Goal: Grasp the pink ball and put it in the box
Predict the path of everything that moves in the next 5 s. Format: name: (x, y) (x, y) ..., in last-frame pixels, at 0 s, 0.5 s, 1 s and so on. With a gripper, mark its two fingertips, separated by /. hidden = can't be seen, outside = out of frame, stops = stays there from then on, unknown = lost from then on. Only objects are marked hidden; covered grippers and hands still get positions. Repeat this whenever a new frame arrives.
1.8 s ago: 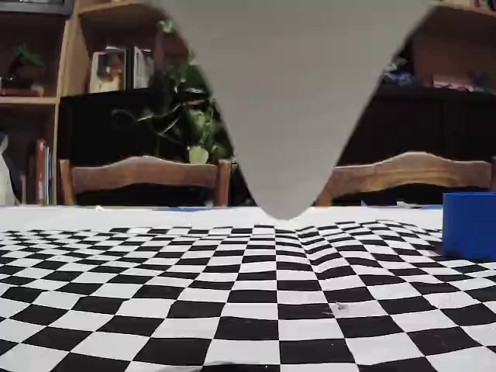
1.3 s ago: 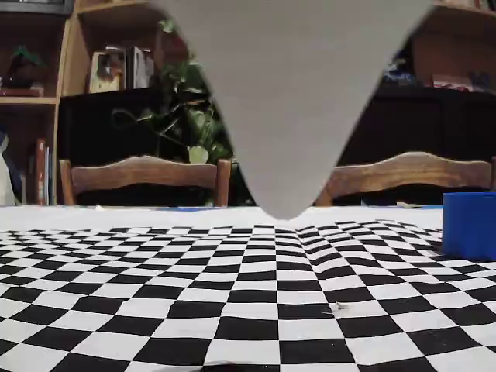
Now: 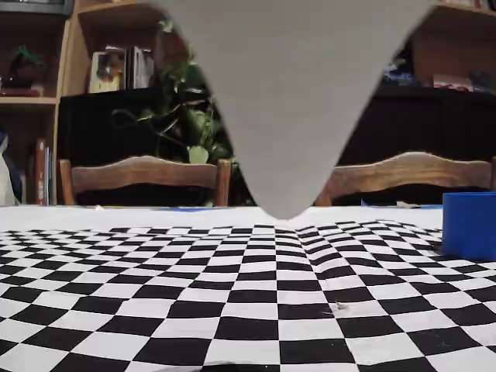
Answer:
white robot gripper: (283, 209)/(284, 216) (283, 209)/(284, 216) (283, 209)/(284, 216) (283, 209)/(284, 216) (283, 209)/(284, 216) (283, 209)/(284, 216) (284, 150)/(286, 156) (286, 76)/(287, 81) (288, 2)/(289, 6) outside outside

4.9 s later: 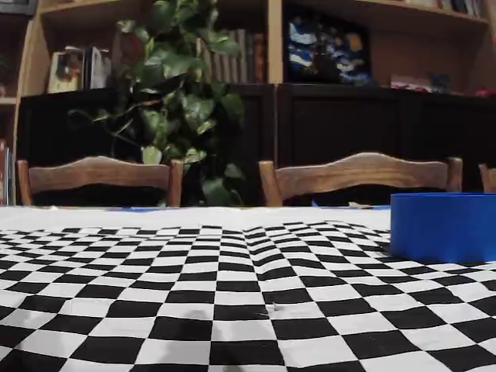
pink faceted ball: hidden hidden hidden hidden (430, 360) (374, 361) (303, 362) (257, 363) (248, 363) (238, 363) (229, 363)
white robot gripper: outside outside outside outside outside outside outside outside outside (108, 69)/(312, 74) (90, 146)/(320, 160)

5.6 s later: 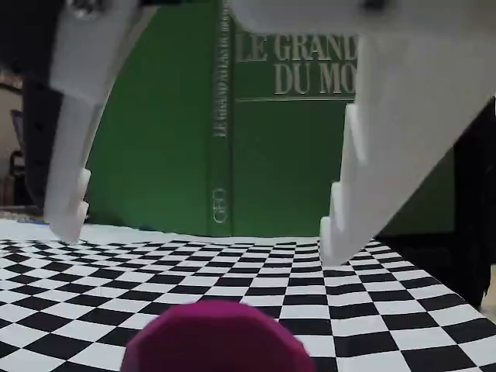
pink faceted ball: (218, 363) (214, 363) (208, 363) (194, 363) (194, 363) (194, 363) (216, 359) (244, 354) (251, 247) (252, 115) (252, 48)
white robot gripper: (68, 239)/(330, 262) (46, 310)/(343, 323) (29, 368)/(354, 370) (33, 370)/(360, 370) (34, 370)/(360, 370) (35, 370)/(360, 370) (80, 370)/(358, 370) (136, 370)/(355, 370) (162, 267)/(339, 268) (181, 137)/(320, 139) (190, 70)/(311, 72)

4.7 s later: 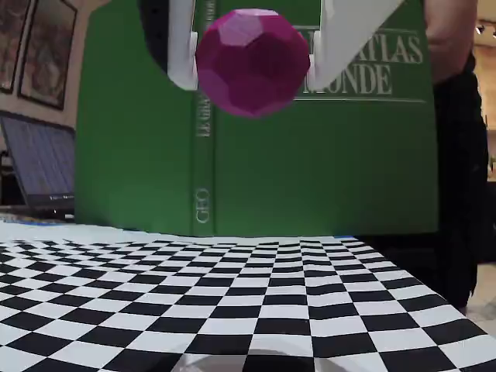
pink faceted ball: (253, 63) (252, 38) (252, 17) (252, 5) (251, 4) (250, 2) (250, 2) (251, 6) (253, 10) (253, 20) (254, 37)
white robot gripper: (189, 85)/(312, 88) (191, 60)/(310, 61) (193, 39)/(308, 39) (195, 26)/(307, 25) (196, 18)/(306, 17) (197, 10)/(306, 9) (197, 6)/(305, 5) (197, 18)/(306, 17) (197, 29)/(305, 28) (202, 39)/(302, 39) (207, 55)/(299, 55)

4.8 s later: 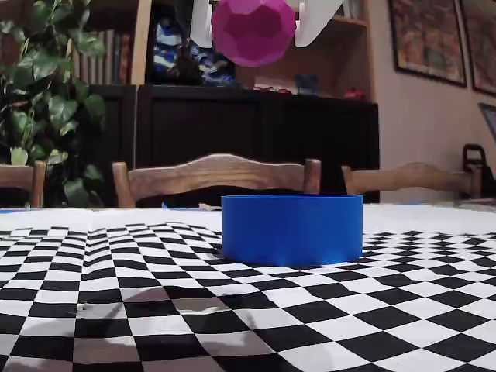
pink faceted ball: (253, 26) (254, 52) (255, 78) (256, 100) (256, 119) (257, 123) (257, 124) (257, 130) (257, 143) (257, 157) (257, 160)
white robot gripper: (205, 45)/(300, 45) (210, 69)/(297, 69) (214, 94)/(295, 93) (218, 114)/(292, 114) (221, 132)/(290, 132) (223, 136)/(290, 136) (224, 136)/(289, 136) (225, 141)/(289, 142) (226, 154)/(288, 154) (227, 167)/(287, 167) (228, 169)/(286, 170)

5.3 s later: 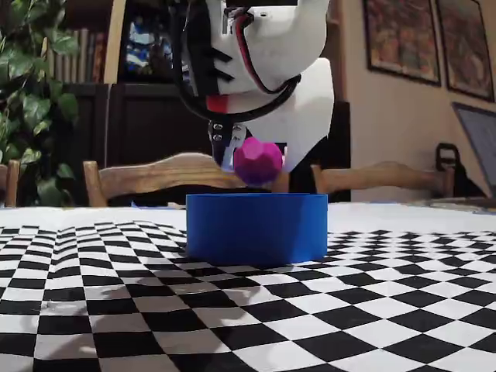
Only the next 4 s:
pink faceted ball: (257, 162) (258, 170) (258, 173) (258, 175) hidden hidden hidden hidden hidden
white robot gripper: (229, 170)/(286, 171) (229, 180)/(286, 180) (229, 183)/(286, 183) (229, 185)/(286, 184) (225, 146)/(285, 160) (217, 81)/(283, 120) (209, 16)/(281, 79) (246, 68)/(283, 103) (283, 120)/(285, 126)

